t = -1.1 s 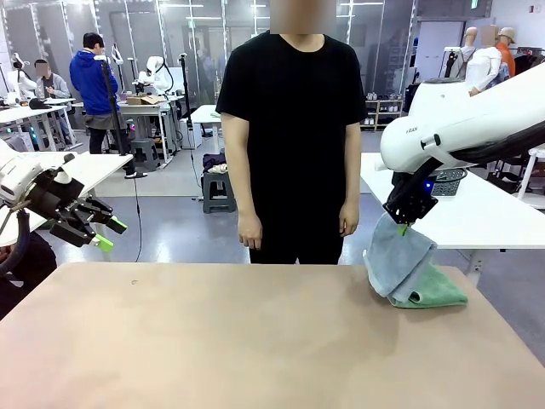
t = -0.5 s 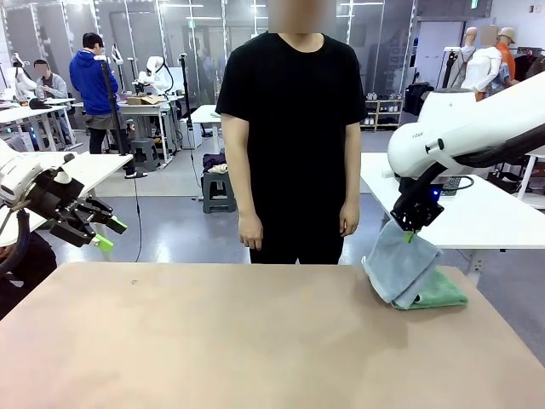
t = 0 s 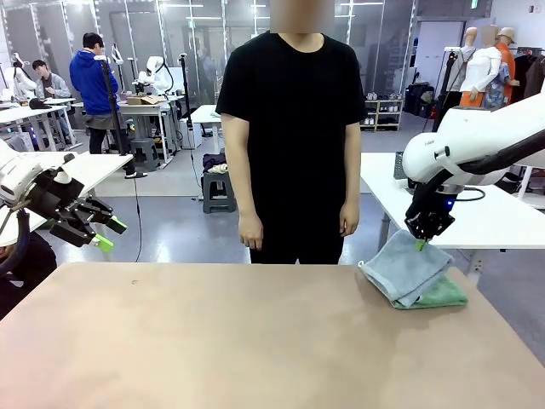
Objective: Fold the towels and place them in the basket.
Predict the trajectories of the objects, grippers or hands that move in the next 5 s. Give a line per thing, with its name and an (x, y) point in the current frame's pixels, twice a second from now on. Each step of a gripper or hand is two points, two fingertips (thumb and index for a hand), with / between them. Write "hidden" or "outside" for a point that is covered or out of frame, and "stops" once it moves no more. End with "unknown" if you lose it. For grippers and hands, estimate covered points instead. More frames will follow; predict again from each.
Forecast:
light blue towel: (406, 268) (411, 271) (417, 274) (418, 276) (419, 278) (419, 278) (419, 278) (419, 278) (419, 278) (410, 273) (418, 226)
green towel: (419, 287) (419, 287) (419, 287) (419, 287) (419, 287) (419, 287) (419, 287) (419, 287) (419, 287) (408, 282) (417, 236)
hand on the left: (261, 242)/(259, 250) (261, 242)/(260, 250) (262, 242)/(260, 250) (262, 242)/(261, 250) (263, 242)/(262, 249) (266, 241)/(264, 248) (272, 238)/(270, 245) (286, 235)/(284, 242) (280, 246)/(279, 253) (259, 258)/(255, 264) (281, 255)/(273, 260)
hand on the right: (341, 233)/(343, 236) (341, 233)/(343, 236) (342, 233)/(343, 237) (342, 233)/(344, 237) (344, 233)/(345, 237) (346, 234)/(348, 238) (352, 238)/(354, 242) (358, 242)/(361, 246) (397, 239)/(404, 243) (411, 250)/(426, 250) (419, 213)/(431, 214)
robot's right gripper: (422, 250)/(420, 250) (429, 257)/(427, 256) (441, 263)/(436, 262) (451, 260)/(428, 257) (475, 225)/(449, 225) (540, 174)/(489, 170) outside/(492, 171) stops

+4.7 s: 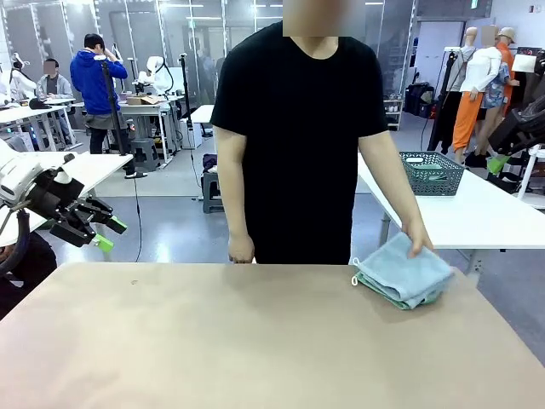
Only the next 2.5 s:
light blue towel: (405, 270) (427, 196) (443, 139) (437, 150) (432, 161) (428, 167)
green towel: (403, 279) (426, 207) (444, 150) (438, 160) (433, 170) (429, 176)
hand on the left: (250, 262)/(245, 267) (301, 251)/(291, 256) (344, 242)/(329, 247) (351, 239)/(337, 244) (358, 237)/(344, 242) (362, 235)/(348, 240)
hand on the right: (411, 256)/(431, 254) (425, 184)/(431, 188) (431, 130)/(427, 138) (411, 146)/(406, 153) (390, 162)/(386, 168) (378, 172)/(374, 177)

